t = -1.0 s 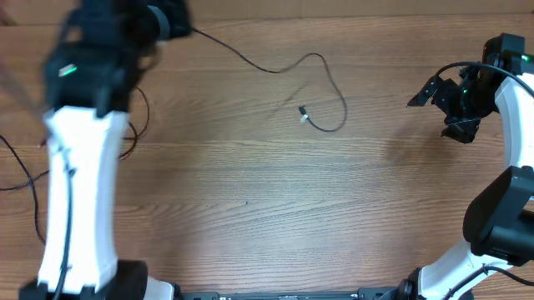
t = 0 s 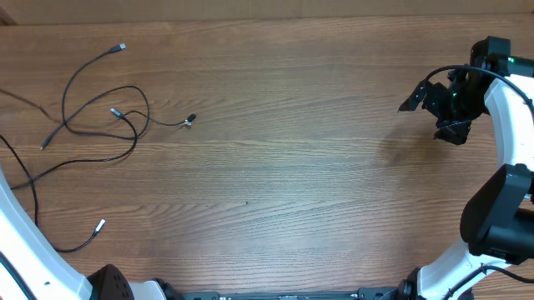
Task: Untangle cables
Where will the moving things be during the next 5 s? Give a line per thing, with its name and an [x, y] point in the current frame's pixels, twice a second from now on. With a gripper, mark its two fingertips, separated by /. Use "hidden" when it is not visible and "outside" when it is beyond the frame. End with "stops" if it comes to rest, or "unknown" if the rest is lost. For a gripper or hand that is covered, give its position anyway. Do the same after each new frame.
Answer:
black cable with white tag: [79, 123] [99, 120] [113, 114] stops
robot's left gripper: outside outside outside/[42, 49] [74, 88]/[126, 66] [81, 87]/[131, 66] stops
robot's right gripper: [402, 110]/[433, 134] [402, 112]/[433, 136] [401, 116]/[431, 138] [402, 99]/[444, 116] [409, 130]/[455, 145] [408, 121]/[456, 129] [410, 112]/[466, 102] [395, 151]/[448, 137] [381, 169]/[433, 154] [393, 163]/[444, 156] [384, 169]/[430, 165]

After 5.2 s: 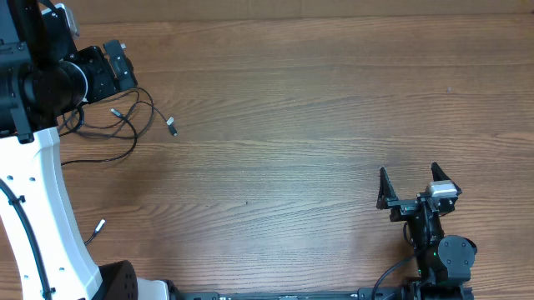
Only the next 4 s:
robot's left gripper: [82, 87]/[132, 66] [82, 87]/[132, 66] [85, 81]/[140, 70] [130, 133]/[182, 139] [141, 165]/[189, 169] [147, 174]/[193, 178] stops

